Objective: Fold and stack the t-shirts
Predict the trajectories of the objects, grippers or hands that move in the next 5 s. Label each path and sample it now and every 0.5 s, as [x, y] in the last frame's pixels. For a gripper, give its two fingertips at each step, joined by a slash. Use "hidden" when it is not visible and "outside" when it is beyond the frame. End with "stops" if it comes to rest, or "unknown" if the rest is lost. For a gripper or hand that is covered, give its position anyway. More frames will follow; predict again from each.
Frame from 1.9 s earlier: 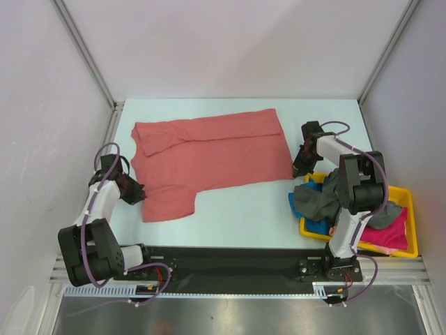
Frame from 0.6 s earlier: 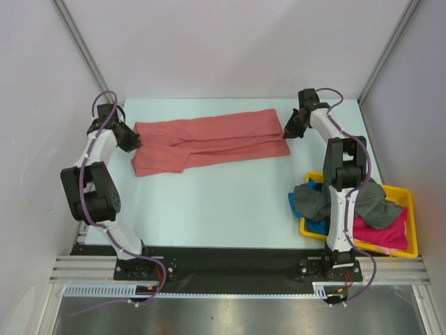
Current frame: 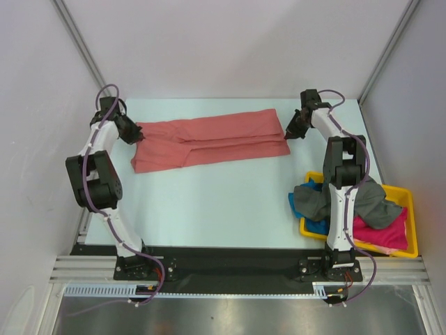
robot's left gripper: [144, 138]/[144, 138] [146, 133]/[146, 133] [147, 135]/[147, 135] [146, 135]/[146, 135] [135, 132]/[142, 126] [198, 141]/[198, 141] [204, 149]/[204, 149] [198, 141]/[198, 141] [198, 136]/[198, 136] [198, 144]/[198, 144] [186, 151]/[186, 151]
robot's right gripper: [286, 138]/[286, 138] [285, 134]/[285, 134] [285, 134]/[285, 134] [285, 133]/[286, 134] [290, 126]/[299, 131] [276, 131]/[279, 133] [279, 135]/[281, 136] [279, 137]/[281, 139] [276, 136]/[281, 138] [274, 133]/[277, 134] [275, 131]/[283, 135]

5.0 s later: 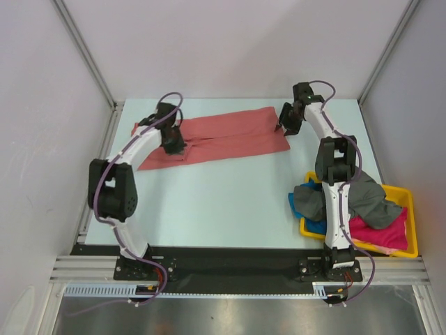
robot's left gripper: [182, 153]/[182, 153] [142, 172]/[146, 167] [142, 167]/[144, 164] [139, 168]/[141, 165] [130, 165]/[137, 155] [137, 176]/[143, 166] [139, 166]/[140, 166] [136, 153]/[136, 153] [134, 141]/[138, 138] [130, 148]/[144, 138] [178, 187]/[191, 182]
robot's right gripper: [276, 131]/[284, 135] [279, 140]/[280, 140] [278, 144]/[280, 145] [279, 146]/[281, 146] [279, 146]/[281, 147] [274, 136]/[281, 138] [276, 144]/[278, 145] [277, 161]/[279, 161] [241, 212]/[244, 212] [268, 162]/[281, 167] [274, 174]/[281, 176]

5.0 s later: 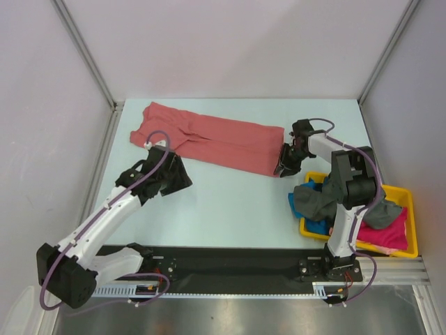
salmon red t-shirt: [210, 140] [210, 143] [208, 171] [208, 171] [208, 171] [208, 171] [208, 170] [220, 171] [235, 174] stops
robot's left gripper: [177, 187]/[190, 182] [163, 180]/[175, 173] [138, 169]/[150, 159] [134, 155]/[144, 146] [138, 156]/[146, 146] [137, 150]/[145, 140] [138, 153]/[146, 143] [146, 151]/[154, 140] [170, 150]/[180, 140] [180, 138]/[191, 130] [191, 130]/[201, 124]
robot's right gripper: [275, 174]/[280, 176] [270, 185]/[270, 185] [215, 234]/[225, 233] [228, 142]/[240, 143] [213, 130]/[223, 131] [200, 133]/[205, 134] [211, 130]/[211, 130] [236, 130]/[236, 130] [250, 143]/[251, 144] [251, 125]/[259, 129] [245, 122]/[249, 125]

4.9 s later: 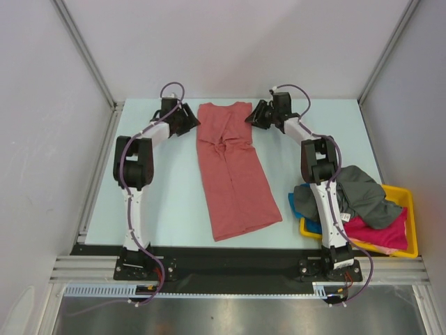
robot's left gripper: [189, 130]/[199, 123] [198, 124]/[199, 123] [190, 122]/[199, 115] [187, 162]/[195, 159] [202, 230]/[209, 228] [202, 239]/[210, 235] [208, 234]/[215, 230] [209, 233]/[215, 230] [209, 231]/[213, 229] [207, 231]/[207, 231] [199, 226]/[199, 226]
robot's right gripper: [245, 122]/[250, 125] [244, 121]/[245, 122] [245, 111]/[254, 118] [267, 154]/[277, 159] [270, 217]/[278, 220] [269, 219]/[281, 223] [272, 217]/[283, 221] [272, 215]/[282, 219] [272, 213]/[281, 216] [272, 221]/[272, 221] [267, 219]/[267, 219]

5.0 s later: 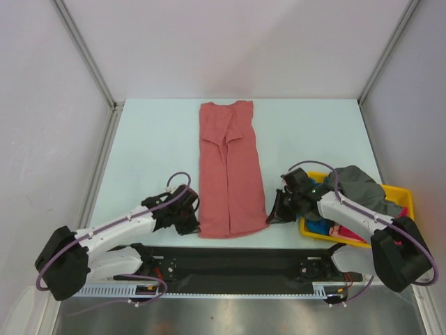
salmon red t-shirt: [230, 172] [228, 152] [228, 147] stops
robot's left gripper: [199, 229]/[199, 229] [200, 169]/[200, 169] [197, 154]/[197, 154] [198, 149]/[198, 149] [197, 148]/[199, 147] [179, 151]/[186, 149] [217, 164]/[217, 164] [219, 144]/[219, 144] [203, 135]/[205, 134] [202, 166]/[203, 165] [200, 171]/[202, 171]
robot's right gripper: [267, 221]/[267, 221] [258, 167]/[258, 167] [257, 152]/[257, 152] [258, 148]/[258, 148] [257, 144]/[257, 144] [249, 143]/[260, 147] [241, 157]/[248, 158] [239, 142]/[248, 142] [254, 133]/[261, 134] [254, 145]/[254, 145] [258, 138]/[260, 139]

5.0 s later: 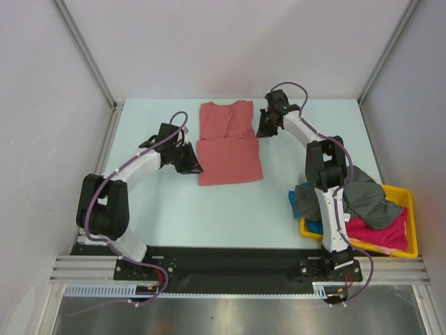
robot's left gripper: [201, 171]/[203, 171] [198, 179]/[203, 177] [207, 179]/[208, 179] [207, 182]/[208, 181] [207, 182]/[208, 182] [194, 182]/[201, 180] [194, 192]/[202, 186] [200, 188]/[204, 183] [200, 187]/[203, 185] [202, 184]/[202, 184] [190, 206]/[190, 206]
robot's right gripper: [257, 137]/[259, 137] [258, 143]/[264, 145] [236, 161]/[236, 161] [223, 183]/[223, 183] [253, 182]/[253, 182] [271, 178]/[273, 179] [260, 179]/[265, 184] [258, 178]/[262, 183] [258, 178]/[262, 183] [259, 179]/[259, 179] [259, 201]/[259, 201]

